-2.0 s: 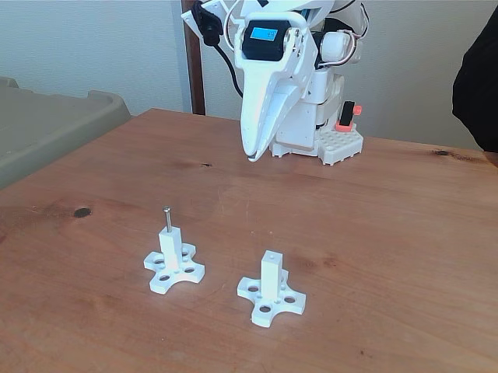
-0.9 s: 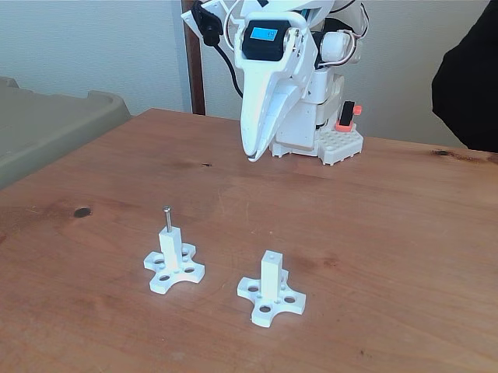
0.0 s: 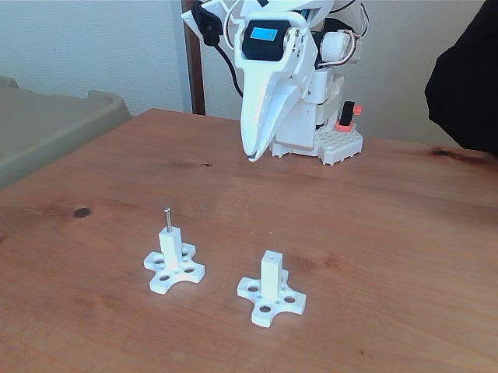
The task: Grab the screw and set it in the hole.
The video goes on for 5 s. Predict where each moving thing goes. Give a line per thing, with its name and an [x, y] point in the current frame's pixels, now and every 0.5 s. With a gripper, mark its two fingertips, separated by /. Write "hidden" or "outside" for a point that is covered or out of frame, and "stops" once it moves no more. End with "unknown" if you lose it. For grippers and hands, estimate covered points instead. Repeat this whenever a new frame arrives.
gripper: [255, 158]/[255, 158] [255, 159]/[255, 159] [255, 159]/[255, 159] [244, 141]/[244, 141] [217, 127]/[217, 127] [204, 141]/[195, 141] [186, 159]/[173, 161] [187, 173]/[164, 177] [186, 189]/[157, 196] [175, 200]/[145, 208] [178, 202]/[148, 213]

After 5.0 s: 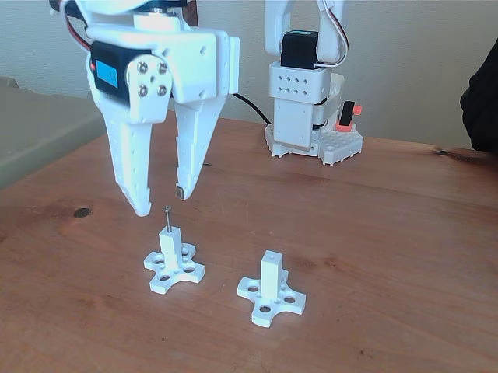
gripper: [178, 203]/[149, 213] [177, 211]/[148, 222] [177, 215]/[148, 227] [179, 219]/[150, 231] [179, 219]/[154, 230] [179, 219]/[155, 229] [167, 219]/[149, 227] [175, 219]/[158, 227] [175, 219]/[163, 224] [171, 223]/[162, 227] [171, 222]/[169, 223]

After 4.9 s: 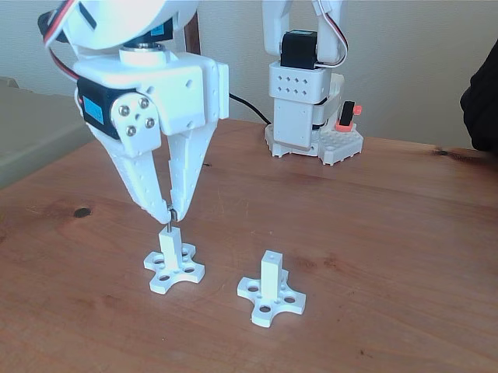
silver screw: [169, 219] [169, 219] [166, 218] [183, 218] [228, 223] [256, 229] [265, 232] [270, 233] [271, 235] [273, 238] [273, 240]
gripper: [171, 222]/[168, 223] [171, 222]/[169, 223] [161, 220]/[159, 221] [195, 223]/[193, 224] [233, 218]/[231, 219] [266, 229]/[265, 230] [275, 231]/[273, 232] [282, 232]/[280, 233] [283, 236]/[282, 237] stops

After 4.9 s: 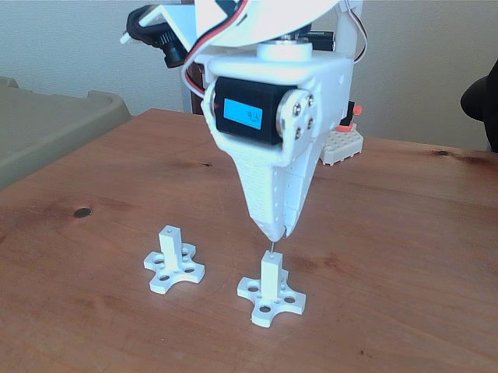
gripper: [283, 238]/[282, 239] [283, 240]/[282, 241] [283, 240]/[282, 241] [283, 240]/[282, 241] [283, 242]/[282, 243] [283, 242]/[282, 243] [283, 242]/[282, 243] [284, 245]/[282, 246] [284, 247]/[282, 249] [284, 250]/[283, 251] [281, 249]/[279, 251]

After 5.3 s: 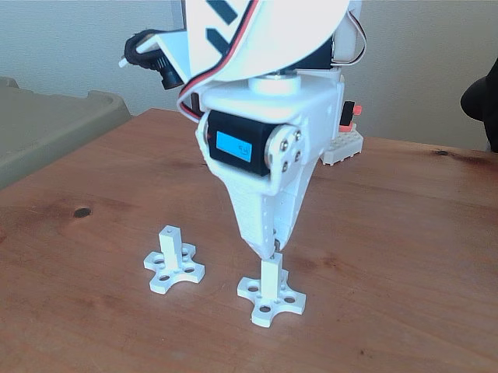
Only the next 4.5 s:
gripper: [279, 252]/[274, 255] [277, 249]/[264, 260] [289, 236]/[255, 268] [292, 218]/[235, 272] [279, 154]/[205, 184] [264, 115]/[260, 115] [270, 152]/[270, 152] [263, 169]/[263, 169] [261, 163]/[261, 163] [261, 163]/[261, 163]

